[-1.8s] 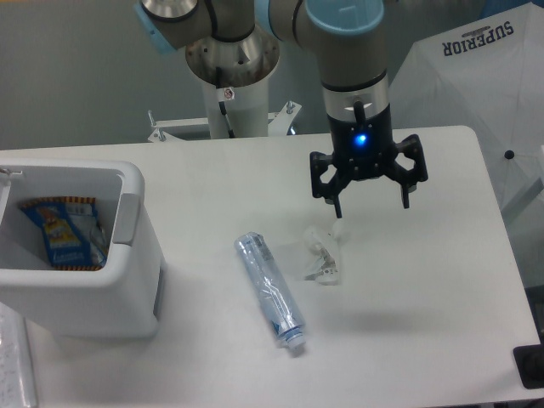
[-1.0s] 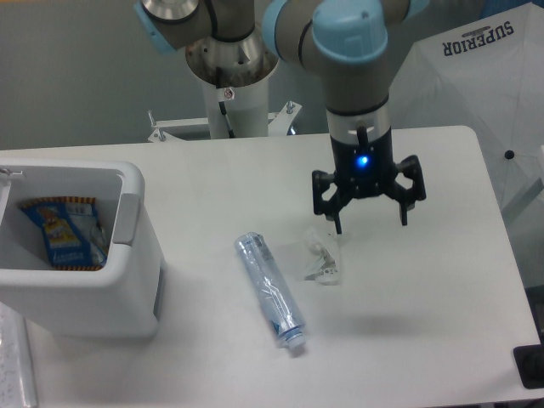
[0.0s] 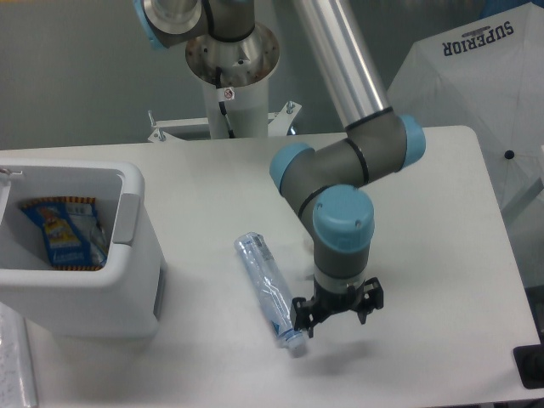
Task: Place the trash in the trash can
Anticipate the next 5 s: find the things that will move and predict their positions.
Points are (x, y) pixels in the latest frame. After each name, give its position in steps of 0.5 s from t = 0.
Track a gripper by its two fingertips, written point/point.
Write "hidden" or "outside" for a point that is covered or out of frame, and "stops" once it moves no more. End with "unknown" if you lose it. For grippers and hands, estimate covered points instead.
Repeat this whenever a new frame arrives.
clear plastic bottle: (270, 291) (270, 291) (270, 291) (270, 291) (270, 291) (271, 291) (274, 292) (283, 295) (292, 286) (241, 248) (133, 215)
gripper: (360, 322)/(313, 335) (351, 339)/(305, 355) (331, 351)/(286, 367) (321, 350)/(280, 365) (313, 349)/(281, 360) (310, 347)/(281, 357) (304, 349)/(286, 355) (316, 356)/(300, 361) (356, 353)/(335, 359) (300, 312)/(272, 312) (116, 279)/(82, 272)

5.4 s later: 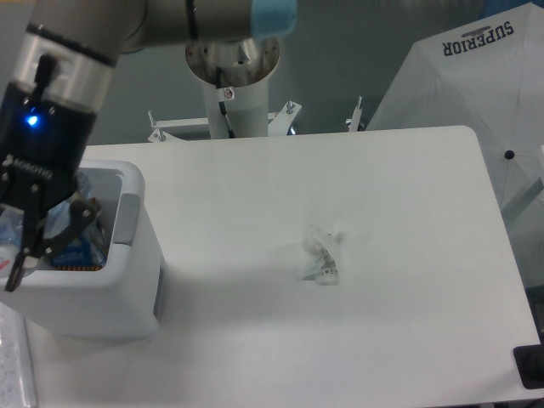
clear plastic bottle: (37, 218) (37, 221) (90, 230) (97, 231) stops
crumpled white wrapper: (323, 255) (323, 255) (323, 255) (323, 255) (323, 255) (323, 255) (323, 255) (314, 260) (303, 266) (293, 270) (272, 271)
gripper: outside (1, 290)/outside (41, 267)/outside (240, 260)/(166, 254) (345, 222)/(293, 229) (354, 225)/(307, 230) (342, 233)/(298, 239) (322, 242)/(320, 242) (328, 247)/(328, 247) (335, 273)/(335, 273) (304, 248)/(304, 248)

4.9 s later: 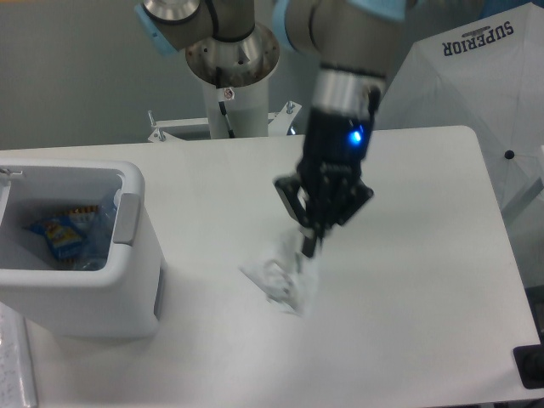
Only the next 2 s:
crumpled white wrapper: (284, 275) (178, 239) (71, 204) (55, 209) (61, 220)
gripper: (311, 256)/(311, 256) (149, 181)/(149, 181) (78, 178)/(78, 178) (93, 199)/(93, 199) (109, 215)/(55, 179)

